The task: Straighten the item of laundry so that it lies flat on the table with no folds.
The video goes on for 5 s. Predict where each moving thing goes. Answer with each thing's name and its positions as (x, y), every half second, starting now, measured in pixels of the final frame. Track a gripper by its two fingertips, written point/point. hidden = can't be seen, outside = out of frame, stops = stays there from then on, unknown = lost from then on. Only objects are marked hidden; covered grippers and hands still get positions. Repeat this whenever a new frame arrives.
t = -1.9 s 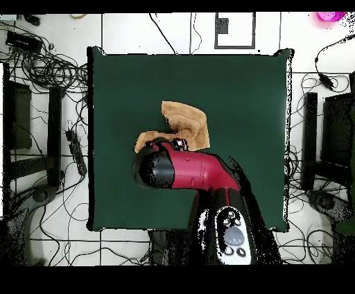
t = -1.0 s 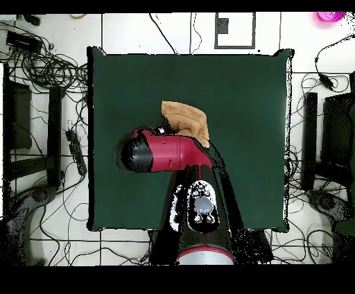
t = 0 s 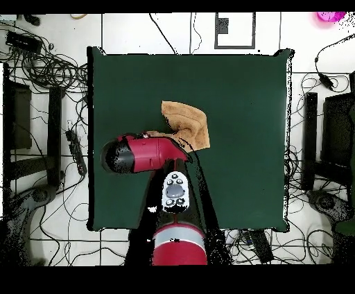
tan towel: (179, 132) (179, 132) (178, 133) (177, 135) stops
gripper: (137, 139)/(147, 136) (134, 145)/(144, 142) (134, 148)/(144, 145) (129, 154)/(139, 151) (128, 160)/(138, 157) (128, 161)/(137, 157) (129, 162)/(138, 158) (131, 163)/(140, 158) (139, 160)/(148, 156) (142, 158)/(151, 154) (142, 158)/(151, 154)

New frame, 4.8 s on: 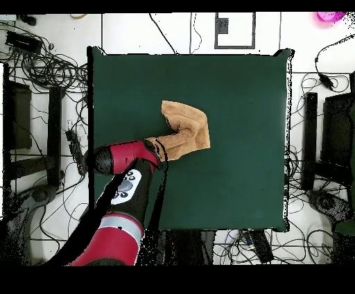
gripper: (142, 158)/(151, 154) (145, 155)/(145, 155) (145, 155)/(145, 155) (146, 155)/(146, 155) (149, 149)/(149, 149) (144, 134)/(144, 134) (144, 130)/(144, 130) (154, 133)/(154, 133) (158, 136)/(158, 136) (151, 137)/(151, 137) (149, 137)/(149, 137)

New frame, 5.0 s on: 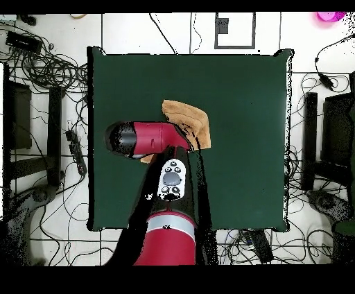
tan towel: (175, 135) (175, 135) (175, 135) (175, 135) (175, 135) (175, 135) (175, 135) (175, 135) (175, 135) (181, 131) (192, 125)
gripper: (149, 137)/(149, 137) (149, 150)/(149, 150) (150, 161)/(150, 161) (141, 163)/(151, 162) (140, 162)/(151, 160) (141, 158)/(151, 156) (142, 158)/(152, 156) (149, 156)/(149, 156) (149, 156)/(149, 156) (154, 157)/(155, 157) (169, 150)/(169, 150)

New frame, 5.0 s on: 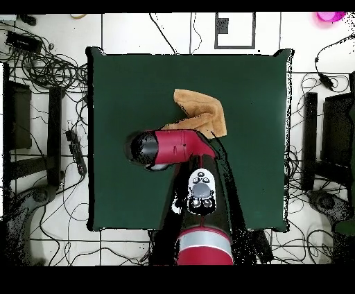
tan towel: (192, 125) (194, 124) (201, 126) (207, 129) (208, 131) (208, 132) (208, 136) (211, 149) (213, 160) (213, 174) (212, 183)
gripper: (166, 152)/(166, 152) (174, 152)/(174, 152) (190, 161)/(190, 161) (217, 173)/(217, 173) (222, 175)/(222, 175) (214, 172)/(214, 172) (211, 187)/(211, 187) (217, 203)/(217, 203) (219, 214)/(219, 214) (209, 229)/(209, 229) (200, 240)/(200, 240)

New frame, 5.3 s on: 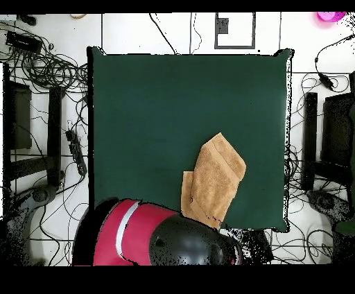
gripper: (204, 236)/(204, 236) (205, 236)/(206, 236) (208, 236)/(208, 236) (209, 237)/(212, 234) (208, 240)/(216, 235) (208, 238)/(217, 233) (203, 231)/(213, 227) (192, 218)/(201, 213) (183, 209)/(193, 205) (179, 204)/(189, 199) (177, 195)/(186, 190)

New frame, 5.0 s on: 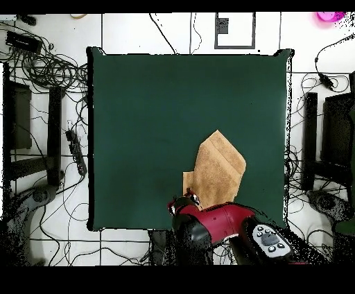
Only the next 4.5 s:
gripper: (177, 195)/(186, 190) (177, 187)/(177, 187) (177, 179)/(177, 179) (180, 170)/(180, 170) (186, 167)/(186, 167) (190, 173)/(190, 173) (190, 174)/(190, 174) (187, 170)/(187, 170) stops

